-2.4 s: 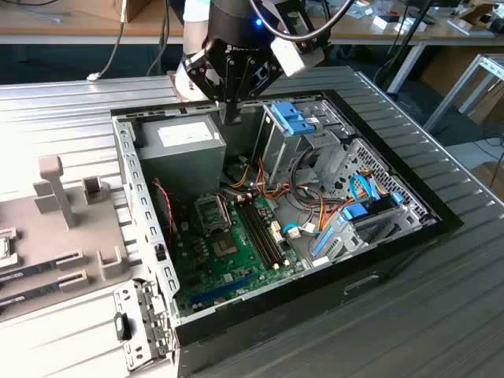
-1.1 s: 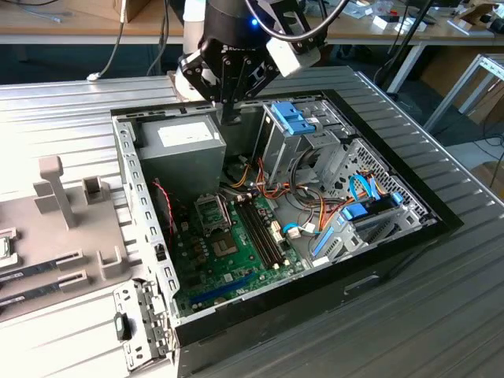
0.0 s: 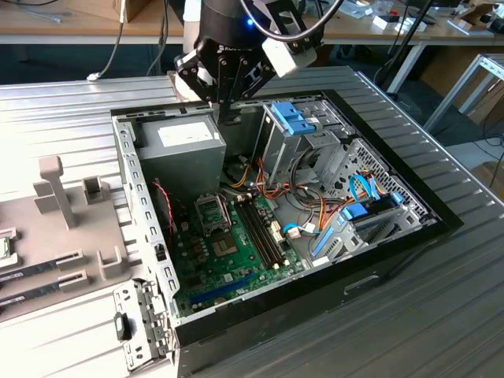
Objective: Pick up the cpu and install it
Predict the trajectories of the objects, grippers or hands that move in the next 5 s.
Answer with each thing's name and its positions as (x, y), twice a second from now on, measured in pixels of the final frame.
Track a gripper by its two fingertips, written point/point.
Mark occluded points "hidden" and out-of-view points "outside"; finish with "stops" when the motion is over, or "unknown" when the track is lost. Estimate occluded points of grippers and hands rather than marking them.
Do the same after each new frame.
gripper: (221, 119)/(220, 119) (220, 119)/(220, 119) (219, 119)/(219, 119) (219, 120)/(218, 120) (218, 120)/(217, 120) (216, 120)/(215, 120) (214, 120)/(214, 120) (213, 120)/(212, 120) stops

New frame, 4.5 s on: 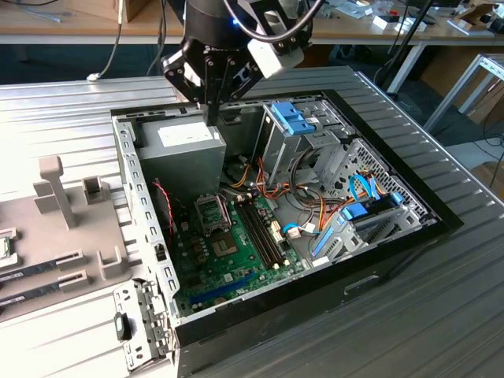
gripper: (210, 121)/(210, 121) (209, 121)/(209, 121) (207, 121)/(207, 121) (206, 121)/(206, 121) (204, 121)/(204, 121) (202, 122)/(202, 122) (200, 122)/(200, 122) (197, 122)/(196, 122) (194, 122)/(194, 122) (192, 123)/(192, 123) (190, 123)/(190, 123)

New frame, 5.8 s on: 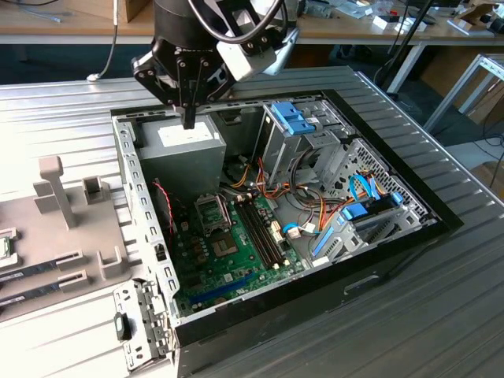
gripper: (188, 123)/(188, 123) (187, 123)/(186, 123) (186, 124)/(185, 124) (184, 124)/(184, 124) (183, 124)/(182, 124) (181, 124)/(181, 124) (180, 124)/(179, 124) (177, 125)/(176, 125) (174, 125)/(174, 125) stops

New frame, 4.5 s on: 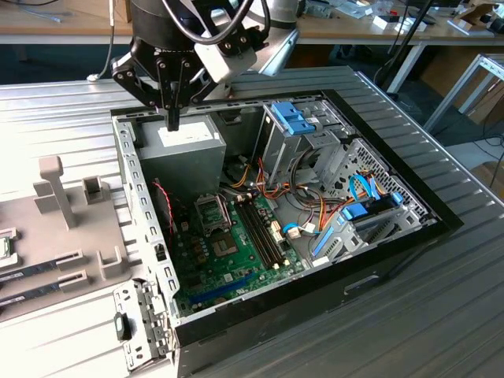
gripper: (173, 125)/(172, 125) (171, 125)/(170, 125) (169, 125)/(169, 125) (167, 126)/(167, 126) (165, 126)/(165, 126) (163, 126)/(162, 126) (161, 127)/(160, 127) (159, 127)/(159, 127) (157, 127)/(156, 127) stops

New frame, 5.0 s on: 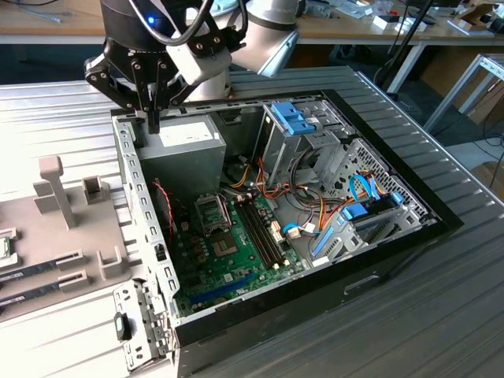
gripper: (153, 127)/(153, 127) (151, 128)/(150, 128) (149, 128)/(148, 128) (147, 128)/(146, 128) (145, 128)/(144, 128) (143, 129)/(143, 129) (141, 129)/(141, 129) (140, 129)/(139, 129) (138, 129)/(138, 129) (137, 129)/(136, 129) (133, 130)/(133, 130)

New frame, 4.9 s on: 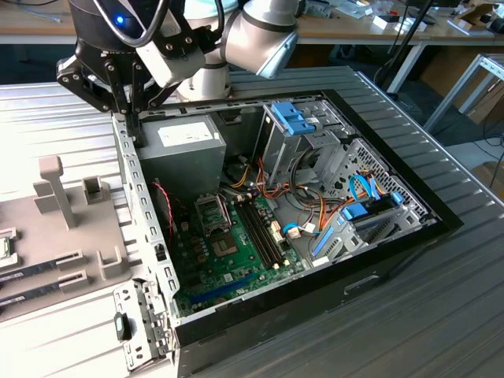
gripper: (134, 130)/(134, 130) (131, 130)/(131, 130) (129, 130)/(128, 130) (127, 131)/(126, 131) (125, 131)/(124, 131) (122, 131)/(121, 131) (119, 132)/(119, 132) (116, 132)/(116, 132) (112, 132)/(112, 132) (109, 133)/(109, 133) (107, 133)/(107, 133)

